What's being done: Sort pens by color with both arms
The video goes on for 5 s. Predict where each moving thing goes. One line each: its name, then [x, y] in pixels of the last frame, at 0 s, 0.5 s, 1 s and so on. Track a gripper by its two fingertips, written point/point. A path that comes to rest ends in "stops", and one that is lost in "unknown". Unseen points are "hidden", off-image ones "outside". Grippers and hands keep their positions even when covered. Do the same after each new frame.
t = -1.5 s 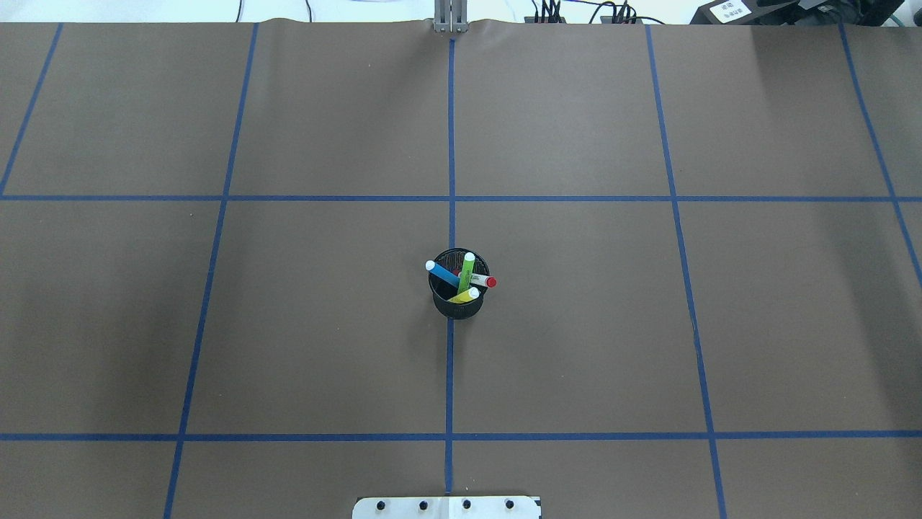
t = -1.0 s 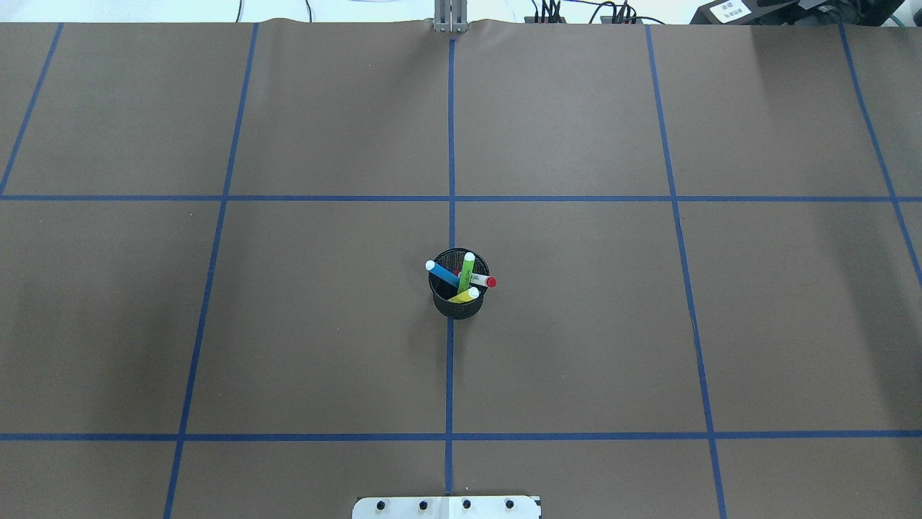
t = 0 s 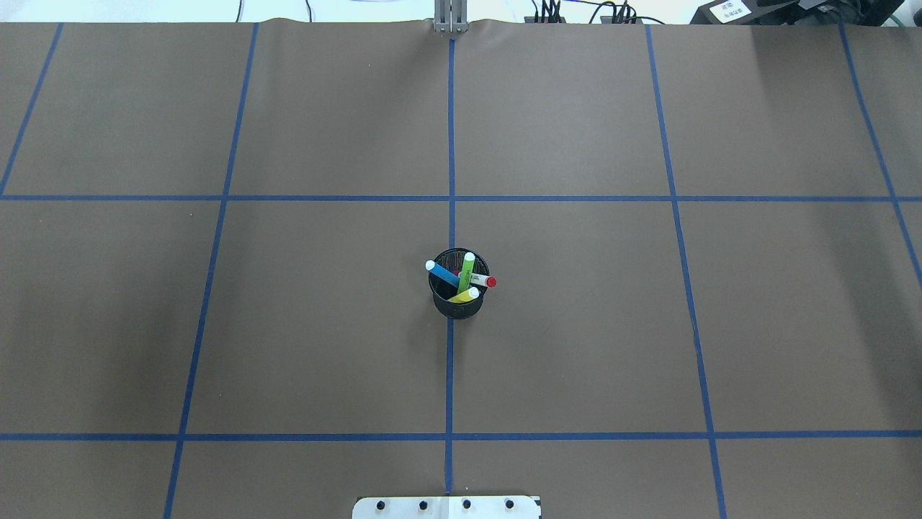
robot's left gripper: outside outside outside outside outside outside outside/[8, 112] [23, 69]/[64, 101] [44, 75]/[84, 106] [56, 81]/[96, 111] [58, 83]/[98, 113]
robot's right gripper: outside outside outside outside outside outside outside outside [885, 169]/outside [730, 159]/[785, 141] [603, 168]/[664, 147]

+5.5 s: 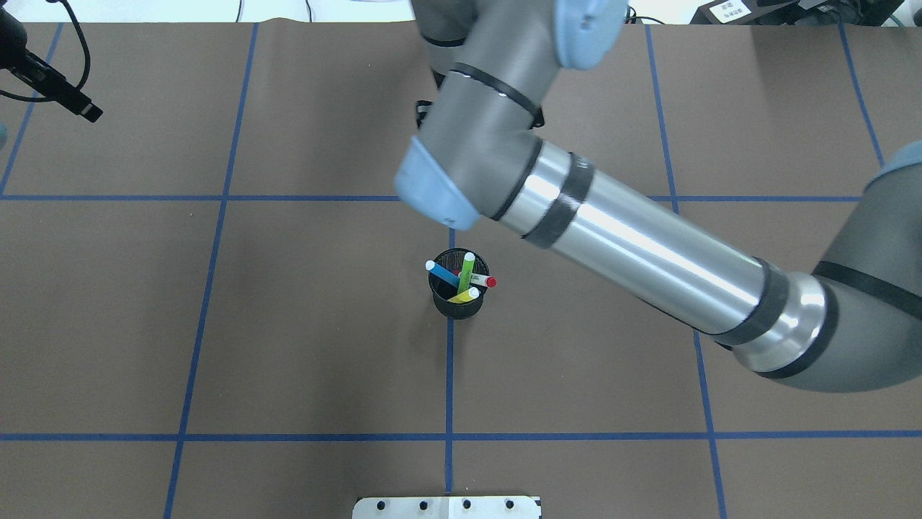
robot's right gripper: [448, 161]/[511, 149] [399, 210]/[456, 197] [387, 226]/[438, 212] [401, 248]/[443, 233] [420, 256]/[447, 245] [425, 260]/[451, 250] [424, 265]/[447, 256] [427, 260]/[449, 252] [431, 262]/[452, 255] [426, 266]/[448, 258] [425, 268]/[447, 261]

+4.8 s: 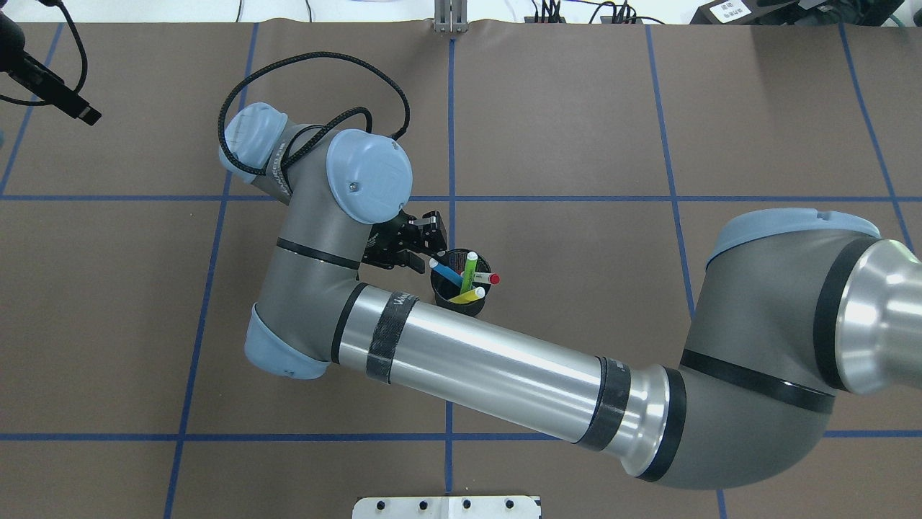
blue marker: [451, 275] [451, 275] [453, 276] [453, 277] [449, 272] [434, 248] hidden hidden hidden hidden hidden
robot's right gripper: [424, 268]/[447, 260] [426, 268]/[445, 262] [432, 269]/[447, 264] [434, 270]/[447, 266] [432, 265]/[442, 262] [410, 232]/[422, 229] [394, 133]/[408, 130] [448, 48]/[461, 46] [473, 42]/[484, 41] [483, 74]/[494, 73] [483, 105]/[493, 104]

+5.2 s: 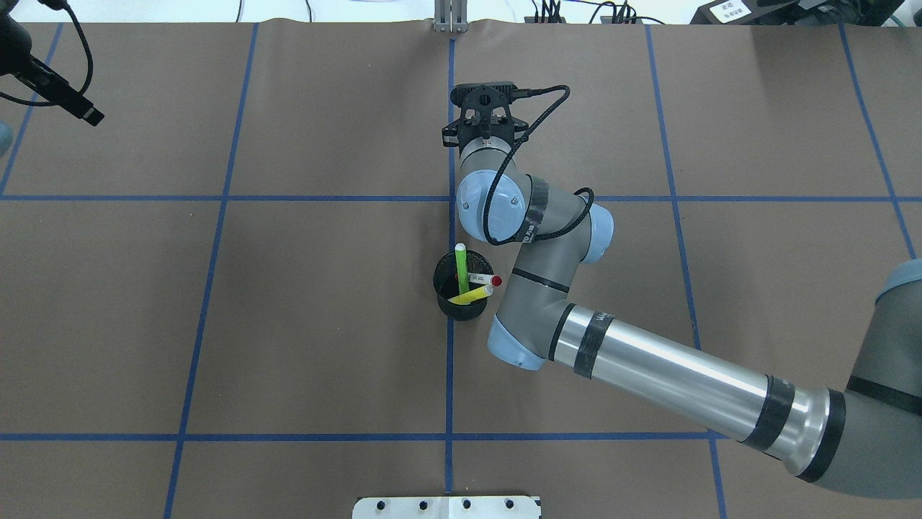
robot's left gripper: [60, 91]/[98, 120] [61, 92]/[99, 121] [63, 88]/[101, 118] [66, 84]/[104, 114] [87, 56]/[127, 86] [132, 23]/[178, 56] [201, 46]/[254, 86] [316, 98]/[373, 138] [421, 152]/[479, 184] [472, 199]/[527, 228] [475, 228]/[522, 253]
robot's right gripper: [479, 113]/[489, 113] [482, 119]/[492, 118] [488, 118]/[498, 117] [458, 116]/[494, 115] [446, 80]/[499, 82] [545, 17]/[597, 29] [608, 13]/[658, 28] [627, 36]/[675, 50] [641, 51]/[689, 63] [646, 58]/[694, 69] [649, 61]/[696, 71]

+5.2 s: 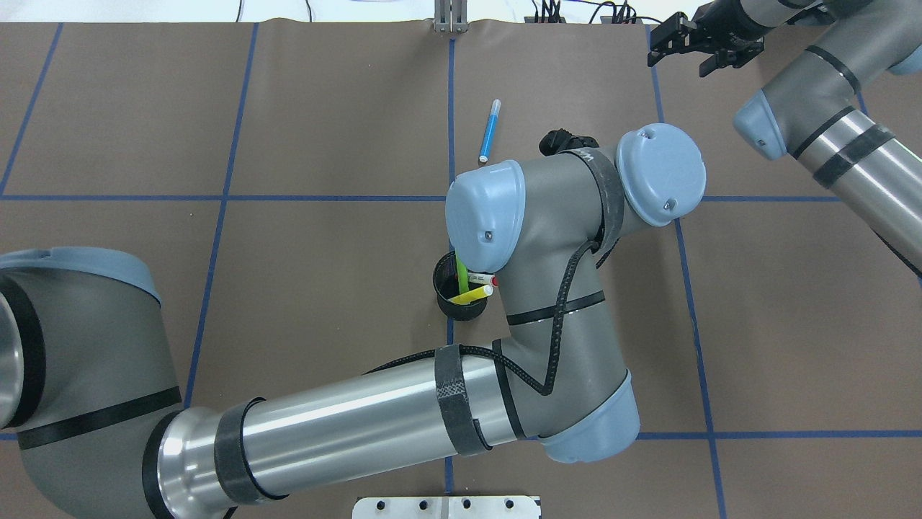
yellow marker: [468, 297] [468, 297] hidden hidden hidden hidden hidden hidden hidden [468, 277] [468, 277]
robot's left gripper: [474, 238]/[515, 260] [477, 259]/[514, 280] [474, 268]/[507, 286] [478, 275]/[507, 291] [488, 283]/[499, 289] [492, 281]/[502, 286] [489, 268]/[499, 273] [472, 246]/[484, 251] [452, 203]/[466, 208] [455, 104]/[470, 106] [450, 57]/[462, 56]

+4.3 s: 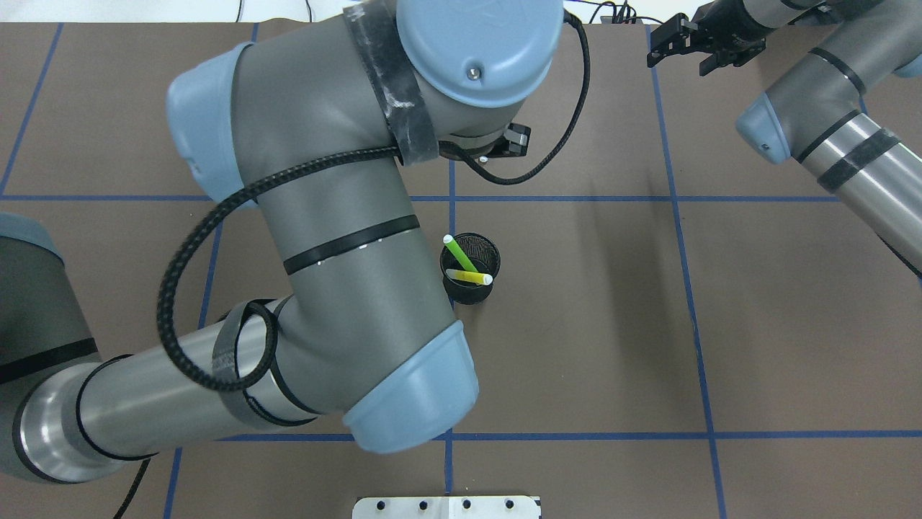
robot's left gripper: [449, 148]/[463, 152] [456, 74]/[469, 73] [445, 50]/[456, 49] [436, 62]/[446, 62] [438, 86]/[448, 87] [447, 103]/[456, 103] [449, 105]/[459, 105] [437, 98]/[480, 101] [420, 41]/[473, 48] [362, 31]/[415, 35] [300, 28]/[352, 33]
robot's right gripper: [649, 63]/[697, 71] [644, 68]/[691, 75] [635, 75]/[683, 81] [629, 78]/[677, 83] [627, 77]/[675, 82] [626, 76]/[674, 81] [625, 76]/[673, 81] [624, 77]/[672, 82] [613, 71]/[661, 76] [576, 85]/[631, 93] [520, 136]/[580, 149]

